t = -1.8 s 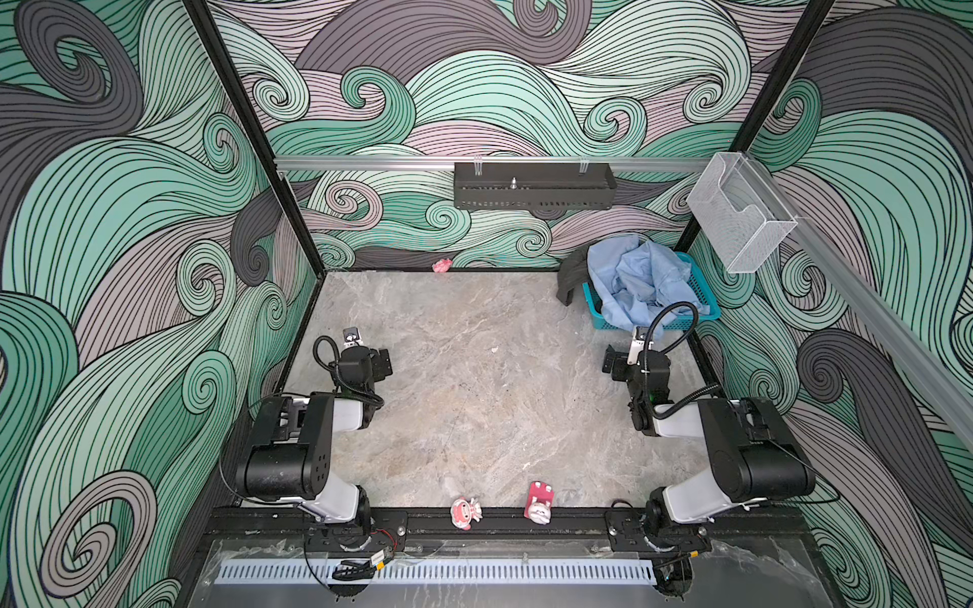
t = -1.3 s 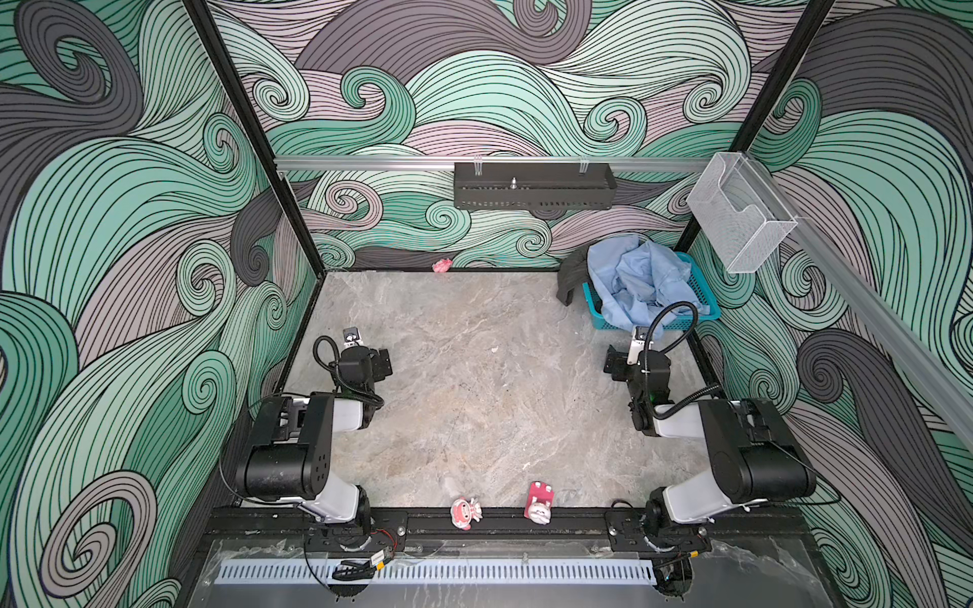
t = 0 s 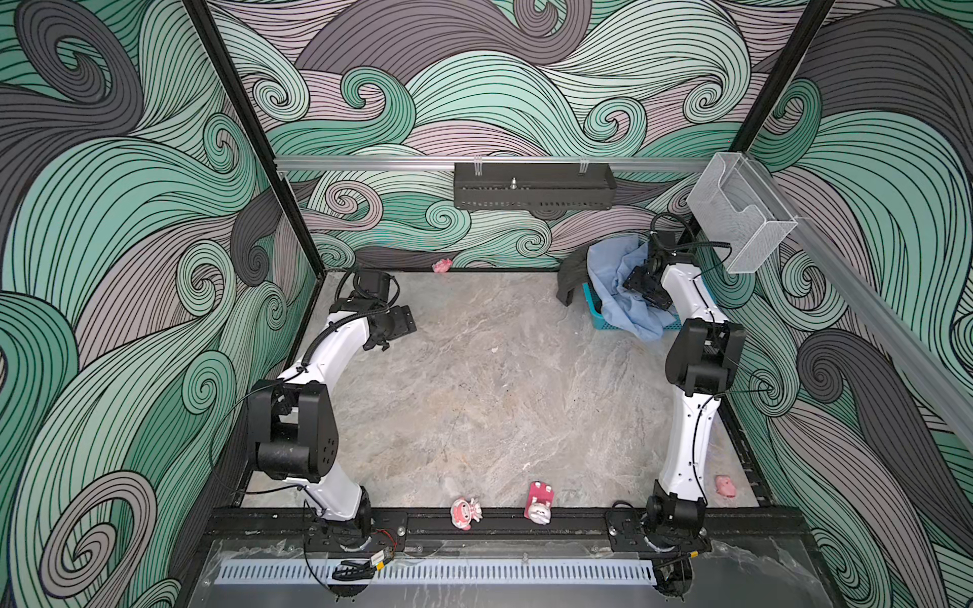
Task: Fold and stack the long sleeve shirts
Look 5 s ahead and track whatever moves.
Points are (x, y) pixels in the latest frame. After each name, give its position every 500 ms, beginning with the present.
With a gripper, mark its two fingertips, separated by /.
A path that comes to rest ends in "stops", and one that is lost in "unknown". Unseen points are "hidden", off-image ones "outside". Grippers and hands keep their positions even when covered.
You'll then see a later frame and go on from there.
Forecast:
light blue long sleeve shirt: (635, 284) (647, 255) (627, 229) (584, 206) (541, 182) (530, 232) (507, 324) (517, 345) (528, 347) (528, 347) (512, 344)
left gripper: (414, 328)/(409, 312) (406, 329)/(399, 311) (402, 334)/(395, 314) (400, 341)/(393, 322) (399, 347)/(392, 329) (400, 352)/(394, 334) (405, 365)/(399, 348) (435, 368)/(429, 351) (487, 344)/(483, 326) (500, 320)/(498, 308) (482, 312)/(482, 305)
right gripper: (628, 287)/(632, 277) (649, 235)/(652, 226) (638, 180)/(642, 172) (606, 123)/(612, 116) (574, 65)/(582, 61) (543, 143)/(548, 138) (521, 290)/(524, 280) (555, 346)/(558, 330) (575, 402)/(578, 386) (566, 401)/(571, 385) (555, 393)/(559, 377)

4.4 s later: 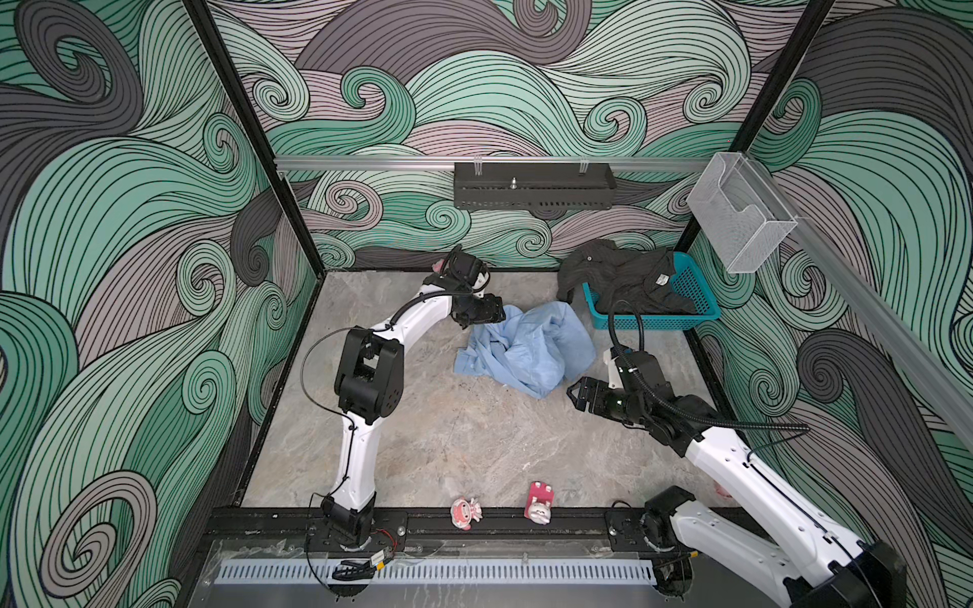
light blue long sleeve shirt: (528, 347) (528, 347) (456, 338) (428, 345) (442, 333) (455, 359) (461, 367) (471, 366) (461, 371) (460, 373) (468, 374)
left gripper: (502, 321)/(500, 307) (491, 318)/(491, 310) (450, 297)/(450, 289) (431, 300)/(431, 293) (400, 305)/(399, 297) (408, 317)/(406, 310) (411, 328)/(410, 321) (414, 354)/(412, 347) stops
right gripper: (569, 401)/(573, 385) (558, 400)/(561, 385) (534, 374)/(538, 357) (486, 366)/(490, 353) (511, 328)/(513, 320) (540, 341)/(541, 334) (546, 337)/(546, 329) (539, 321)/(538, 311) (521, 354)/(519, 335) (517, 375)/(519, 361) (528, 354)/(529, 347)

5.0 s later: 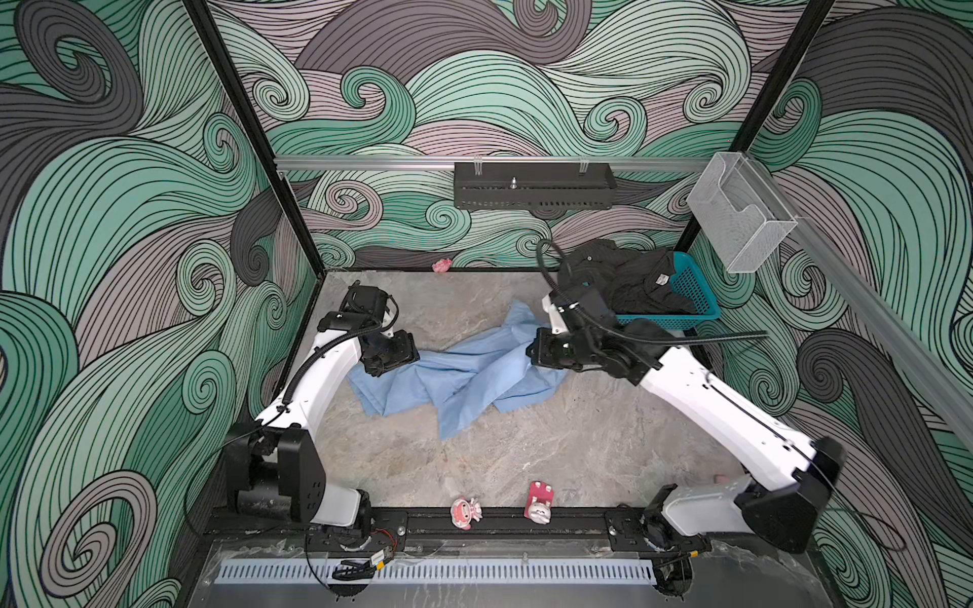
light blue long sleeve shirt: (468, 374) (517, 380) (523, 356) (499, 359) (494, 356) (498, 348) (502, 340) (505, 337) (509, 339) stops
left gripper: (418, 357)/(417, 351) (436, 366)/(435, 359) (438, 401)/(436, 389) (444, 421)/(440, 405) (453, 406)/(444, 385) (456, 394)/(447, 376) (459, 383)/(450, 367) (456, 389)/(453, 372) (467, 383)/(462, 368) (465, 432)/(465, 413) (461, 433)/(462, 426)
right gripper: (528, 354)/(529, 347) (561, 304)/(562, 298) (511, 255)/(514, 249) (494, 309)/(501, 293) (538, 331)/(543, 314) (532, 291)/(536, 279) (527, 251)/(529, 244) (522, 228)/(524, 222) (528, 231)/(529, 225) (529, 234)/(532, 228) (534, 248)/(537, 242)

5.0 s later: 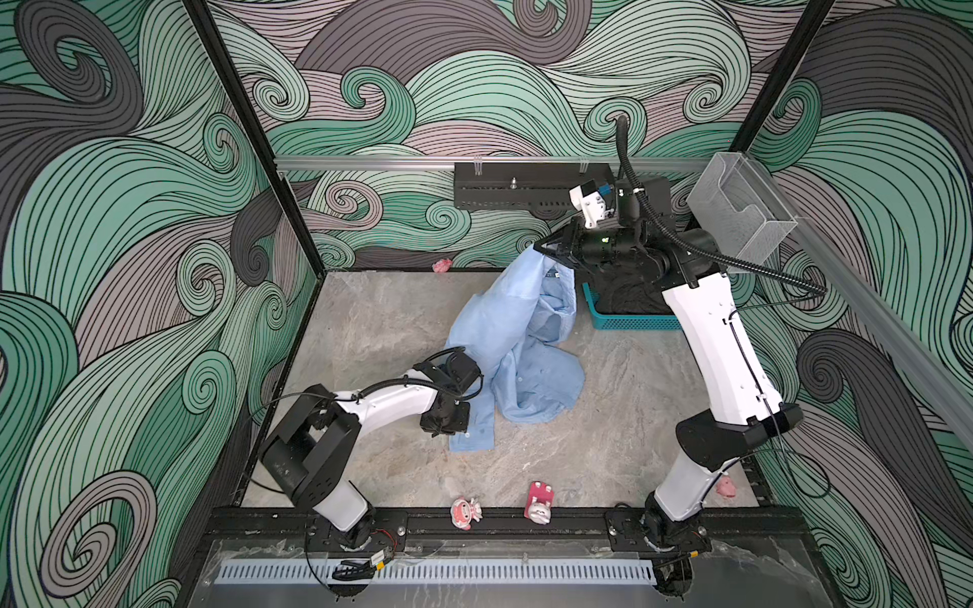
light blue long sleeve shirt: (515, 344) (532, 345) (546, 341) (550, 357) (551, 358) (552, 359) (553, 360) (542, 355) (514, 353) (493, 367) (490, 375)
left gripper: (461, 433)/(462, 426) (488, 333)/(490, 324) (567, 426)/(570, 416) (499, 396)/(502, 376) (496, 389)/(494, 372) (496, 376)/(493, 362) (495, 371)/(493, 362) (469, 346)/(468, 338) (423, 329)/(423, 319) (402, 378)/(403, 366) (401, 398)/(402, 384)
right gripper: (534, 248)/(537, 242) (549, 266)/(550, 260) (577, 254)/(579, 248) (582, 254)/(585, 248) (584, 256)/(587, 250) (585, 259)/(588, 253) (586, 260)/(589, 254) (589, 258)/(592, 252) (590, 282)/(593, 276) (583, 343)/(588, 332) (571, 388)/(580, 369)

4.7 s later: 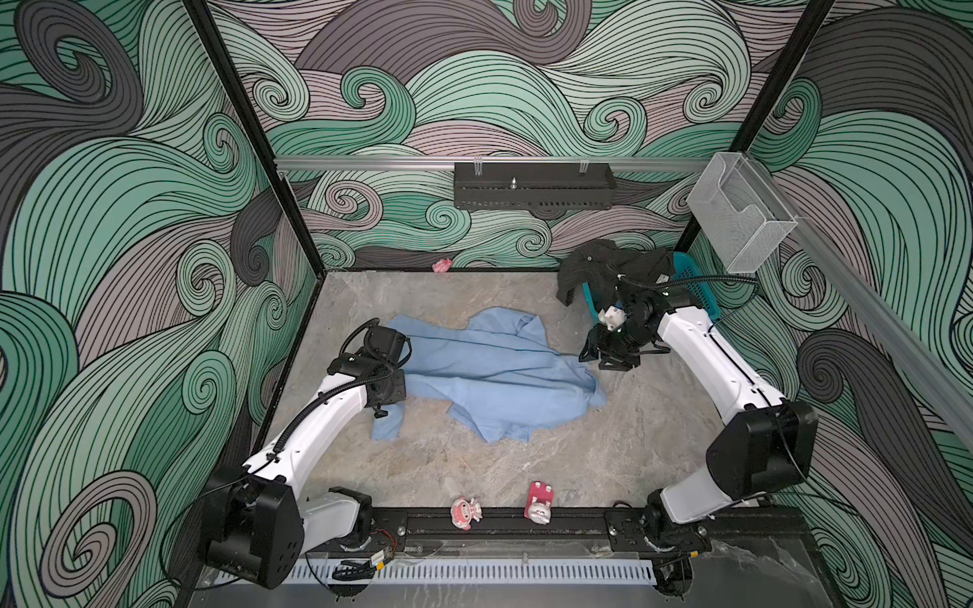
light blue long sleeve shirt: (490, 372) (490, 377) (490, 381) (487, 378) (483, 372) (483, 372) (484, 369) (485, 365) (497, 373) (501, 382) (504, 389)
left gripper: (398, 401)/(400, 386) (403, 396)/(404, 383) (407, 391)/(409, 380) (411, 376)/(412, 366) (418, 354)/(419, 344) (423, 351)/(424, 339) (420, 351)/(422, 339) (418, 351)/(420, 339) (410, 371)/(416, 358) (397, 396)/(411, 383) (384, 419)/(406, 403)
right gripper: (579, 359)/(590, 340) (566, 407)/(574, 388) (553, 456)/(558, 435) (554, 415)/(556, 405) (548, 358)/(549, 345) (528, 413)/(526, 394) (541, 414)/(540, 399) (556, 407)/(556, 397) (615, 399)/(616, 387) (639, 426)/(640, 409) (648, 440)/(648, 420)

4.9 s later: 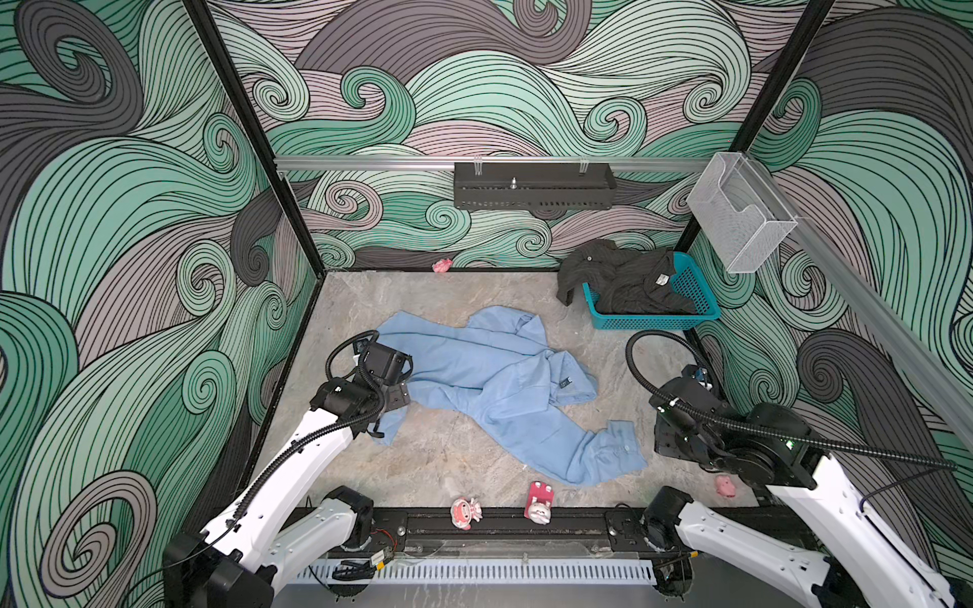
light blue long sleeve shirt: (505, 389) (503, 389) (502, 389) (498, 388) (490, 388) (485, 389) (485, 387) (485, 380) stops
left gripper: (386, 416)/(407, 403) (376, 430)/(398, 406) (373, 432)/(388, 413) (361, 397)/(367, 388) (339, 373)/(349, 358) (344, 370)/(363, 346) (365, 349)/(386, 330) (364, 349)/(385, 330) (363, 348)/(385, 330) (365, 353)/(388, 335) (372, 371)/(393, 355)
right gripper: (658, 447)/(658, 427) (605, 411)/(608, 390) (572, 389)/(578, 368) (570, 390)/(576, 369) (564, 377)/(570, 358) (546, 341)/(552, 324) (525, 311)/(529, 297) (516, 292)/(516, 281) (512, 286)/(511, 275) (532, 331)/(531, 313) (537, 351)/(540, 337)

